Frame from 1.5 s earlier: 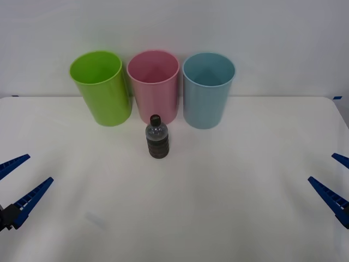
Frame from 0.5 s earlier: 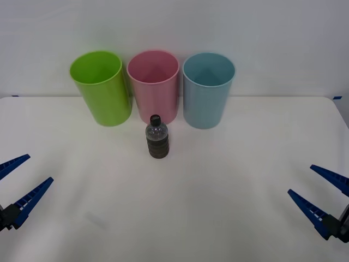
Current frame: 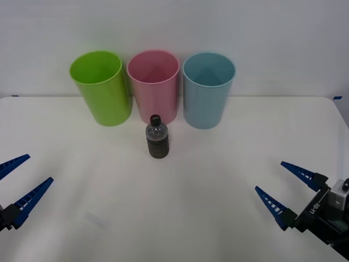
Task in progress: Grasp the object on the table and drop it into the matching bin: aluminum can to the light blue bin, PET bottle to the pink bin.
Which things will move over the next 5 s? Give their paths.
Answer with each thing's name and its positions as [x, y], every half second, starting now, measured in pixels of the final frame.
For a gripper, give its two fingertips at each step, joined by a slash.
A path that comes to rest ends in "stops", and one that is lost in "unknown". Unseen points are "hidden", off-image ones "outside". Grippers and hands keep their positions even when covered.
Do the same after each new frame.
PET bottle with black cap: [158, 138] [158, 138] [158, 138] [158, 138] [158, 138] [158, 138] [158, 138] [158, 138] [158, 138] [161, 138] [167, 138]
robot's right gripper: [257, 186]/[281, 164] [232, 185]/[256, 164] [205, 170]/[230, 152] [182, 159]/[207, 142] [166, 157]/[190, 138] [152, 153]/[176, 135] [146, 149]/[170, 131] [141, 144]/[166, 127] [140, 144]/[164, 127] [141, 143]/[162, 129] [147, 138]/[153, 134]

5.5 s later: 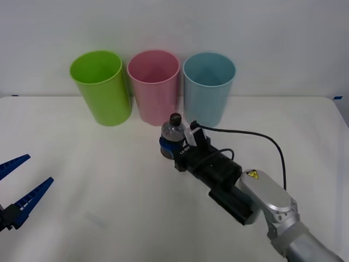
PET bottle with black cap: [172, 138] [189, 130] [202, 104] [199, 67] [184, 39] [166, 30] [152, 30] [150, 31] [150, 46] [152, 94] [158, 95]
robot's right gripper: [162, 135]/[168, 131] [179, 128]/[185, 125] [190, 102]/[196, 99] [187, 63]/[193, 60] [172, 35]/[178, 33] [154, 23]/[161, 22] [142, 24]/[149, 23] [140, 26]/[147, 25] [132, 29]/[156, 23] [135, 32]/[165, 25] [151, 47]/[179, 36]

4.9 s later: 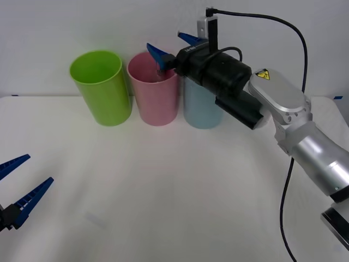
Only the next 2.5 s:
robot's right gripper: [148, 44]/[177, 34] [173, 74]/[199, 60] [200, 108]/[225, 90] [220, 141]/[245, 118] [242, 170]/[265, 143] [263, 188]/[281, 158]

